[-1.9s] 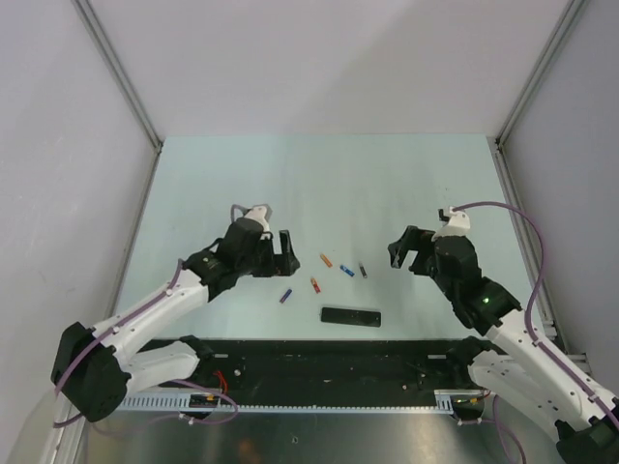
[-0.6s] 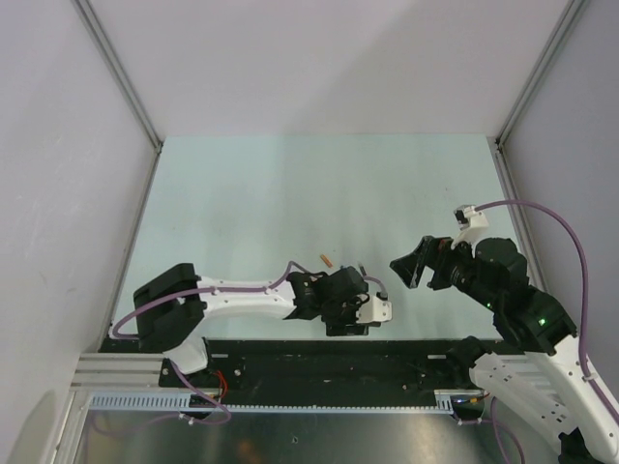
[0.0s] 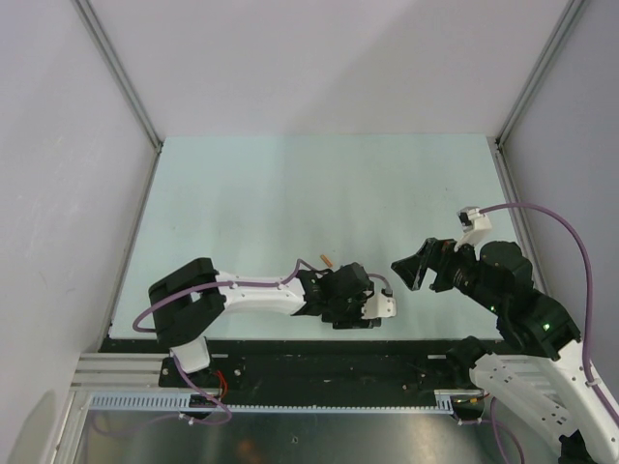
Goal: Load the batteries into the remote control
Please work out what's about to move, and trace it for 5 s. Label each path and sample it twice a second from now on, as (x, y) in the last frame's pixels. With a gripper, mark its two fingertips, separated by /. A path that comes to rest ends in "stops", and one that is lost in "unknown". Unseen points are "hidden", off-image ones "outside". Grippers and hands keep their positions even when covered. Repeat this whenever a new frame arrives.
black remote control: (350, 316) (350, 316) (350, 316) (350, 316) (351, 319) (348, 272) (327, 228) (318, 223) (317, 226) (319, 228) (324, 233)
black battery cover: hidden hidden hidden hidden hidden (365, 247) (329, 244) (319, 250) (320, 253) (321, 255) (327, 259)
robot's left gripper: (355, 300)/(354, 323) (357, 299)/(356, 325) (358, 302)/(357, 327) (356, 307)/(355, 330) (357, 315)/(357, 327) (354, 277)/(357, 290) (328, 210)/(335, 220) (320, 218)/(319, 221) stops
robot's right gripper: (393, 264)/(422, 259) (394, 266)/(422, 263) (394, 267)/(423, 264) (395, 267)/(424, 264) (396, 268)/(424, 265) (407, 264)/(436, 262) (392, 257)/(417, 255) (348, 262)/(361, 250) (320, 262)/(333, 249) (313, 256)/(323, 246) (316, 260)/(321, 254)

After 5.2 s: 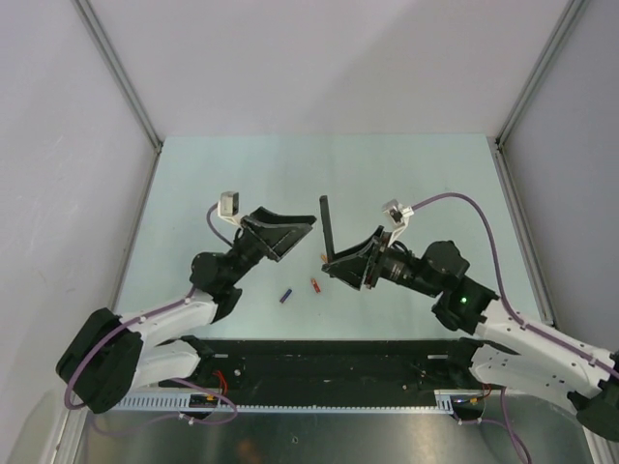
black remote control: (327, 235) (367, 233) (358, 247) (350, 251) (344, 254) (342, 255) (342, 254) (330, 251) (303, 240) stops
robot's left gripper: (314, 216)/(310, 223) (292, 205)/(309, 205) (310, 248)/(331, 247) (325, 246)/(347, 246) (337, 244)/(352, 244) (346, 241)/(355, 241) (349, 246)/(352, 247) (336, 238)/(338, 238) (307, 231)/(308, 231) (307, 229)/(309, 229) (311, 229)/(313, 230)
robot's right gripper: (323, 265)/(328, 258) (361, 256)/(373, 252) (358, 268)/(371, 263) (351, 272)/(364, 267) (344, 276)/(357, 271) (342, 277)/(355, 271) (342, 277)/(355, 271) (335, 277)/(367, 265) (346, 256)/(366, 261) (323, 255)/(335, 260) (313, 247)/(324, 251)

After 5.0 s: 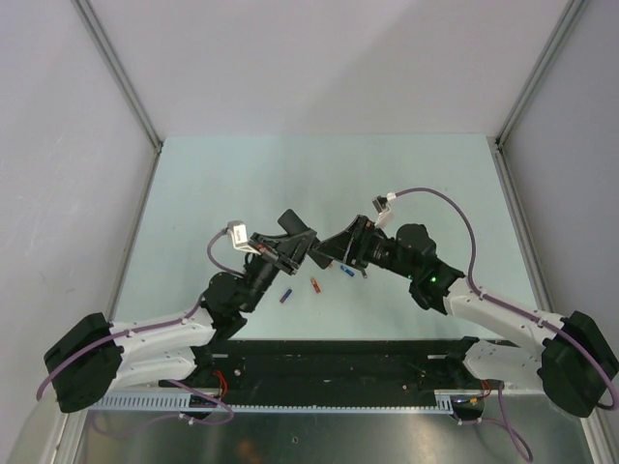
black remote control: (306, 239) (304, 239) (303, 239) (301, 237) (298, 234) (313, 245) (318, 250) (318, 250) (318, 250) (316, 245) (304, 254)
robot's left gripper: (311, 229)/(313, 230) (310, 229)/(312, 230) (308, 228)/(310, 229) (308, 228)/(310, 228) (302, 222)/(303, 221) (324, 241)/(325, 240) (326, 242)/(327, 242) (326, 243)/(327, 242) (326, 242)/(327, 241) (324, 237)/(324, 236) (310, 237)/(311, 236)
robot's right gripper: (314, 247)/(324, 252) (312, 248)/(322, 253) (314, 250)/(320, 253) (310, 248)/(322, 254) (322, 243)/(345, 239) (327, 279)/(357, 265) (315, 279)/(343, 266) (320, 280)/(339, 271) (323, 279)/(337, 273) (327, 281)/(340, 275) (373, 259)/(386, 257)

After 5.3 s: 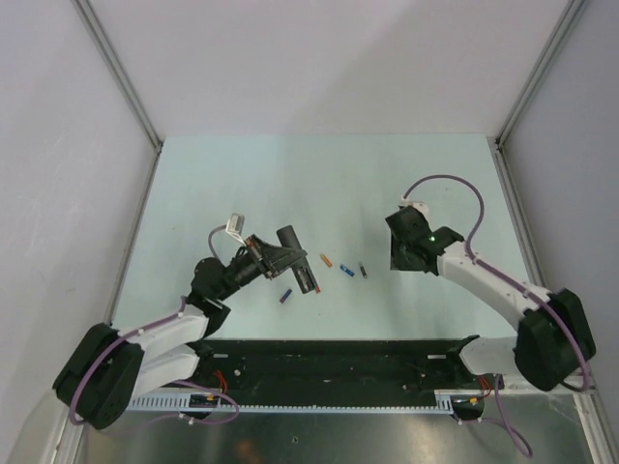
black remote control: (297, 259) (293, 267) (290, 274) (285, 275) (276, 274) stops
red battery: (315, 285) (315, 285) (315, 285) (315, 285) (315, 285) hidden hidden hidden (324, 272) hidden hidden
robot's left gripper: (304, 251)/(305, 250) (299, 270)/(299, 269) (298, 267)/(298, 266) (290, 263)/(290, 263) (281, 263)/(280, 263) (283, 264)/(282, 264) stops
robot's right gripper: (397, 264)/(410, 264) (394, 269)/(406, 269) (389, 270)/(414, 269) (348, 263)/(369, 258) (321, 284)/(335, 278) (311, 285)/(324, 280) (313, 286)/(323, 282) (318, 285)/(320, 284) (323, 278)/(323, 278) (329, 279)/(329, 279) (351, 284)/(351, 284)

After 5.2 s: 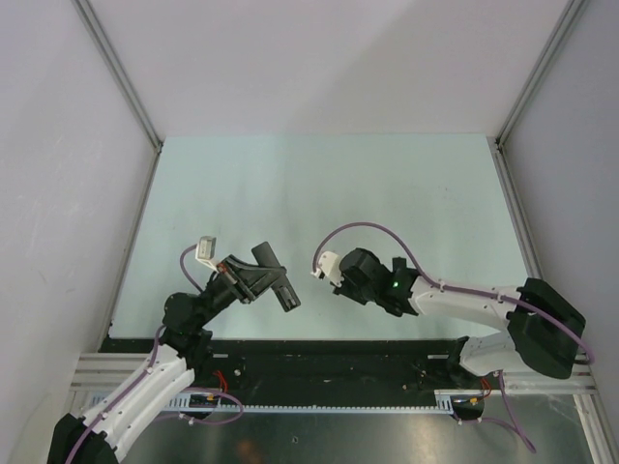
robot's right gripper: (350, 285)/(350, 285) (350, 294)/(350, 294) (353, 274)/(353, 274) (340, 280)/(340, 280) (340, 281)/(340, 281) (337, 286)/(340, 279) (335, 262)/(352, 249) (327, 272)/(353, 279) (328, 283)/(354, 290) (330, 281)/(354, 287) (331, 279)/(351, 284)

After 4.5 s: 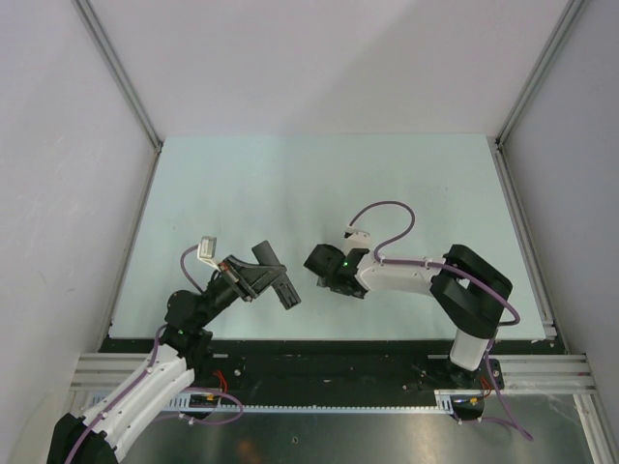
blue battery: hidden hidden hidden hidden (347, 271) (347, 271) (347, 271) (347, 277) (347, 288) (346, 286) (346, 281)
robot's right gripper: (330, 280)/(354, 287) (331, 279)/(351, 284) (332, 279)/(346, 283) (336, 276)/(350, 274) (347, 256)/(354, 244) (348, 258)/(351, 246) (345, 257)/(349, 246) (342, 267)/(351, 244) (334, 223)/(358, 205) (326, 236)/(358, 240) (339, 227)/(365, 237)

